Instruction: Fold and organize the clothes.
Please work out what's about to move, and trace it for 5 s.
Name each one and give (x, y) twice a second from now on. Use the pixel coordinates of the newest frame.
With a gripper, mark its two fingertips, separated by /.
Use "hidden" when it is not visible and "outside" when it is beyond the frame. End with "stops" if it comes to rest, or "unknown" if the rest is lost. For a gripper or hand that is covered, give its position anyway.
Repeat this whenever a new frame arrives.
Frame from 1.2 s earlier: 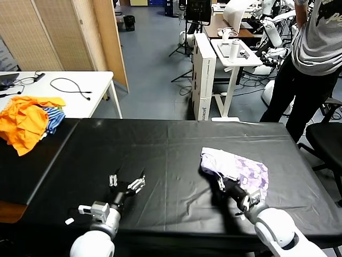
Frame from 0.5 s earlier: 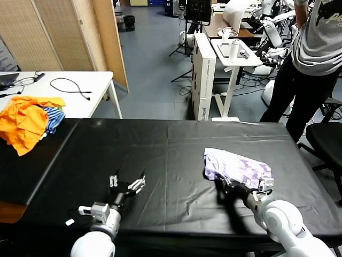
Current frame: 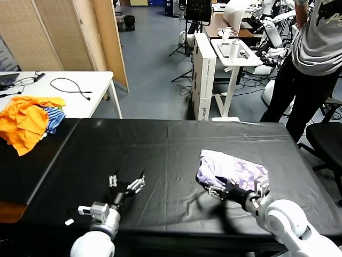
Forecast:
folded purple patterned shirt: (234, 176) (234, 176) (234, 176) (234, 176) (231, 173) (229, 170) stops
robot's left gripper: (125, 167)/(146, 169) (122, 166)/(144, 169) (122, 167)/(144, 169) (123, 168)/(145, 171) (123, 170)/(144, 172) (124, 171)/(145, 173) (116, 171)/(139, 173) (108, 186)/(131, 188) (101, 195)/(125, 197) (102, 198)/(126, 200) (102, 199)/(126, 201)
robot's right gripper: (214, 175)/(198, 182) (247, 168)/(228, 169) (272, 181)/(251, 176) (270, 180)/(256, 175) (258, 170)/(256, 170) (264, 155)/(249, 155) (275, 171)/(251, 173) (271, 200)/(245, 201) (271, 211)/(244, 211) stops

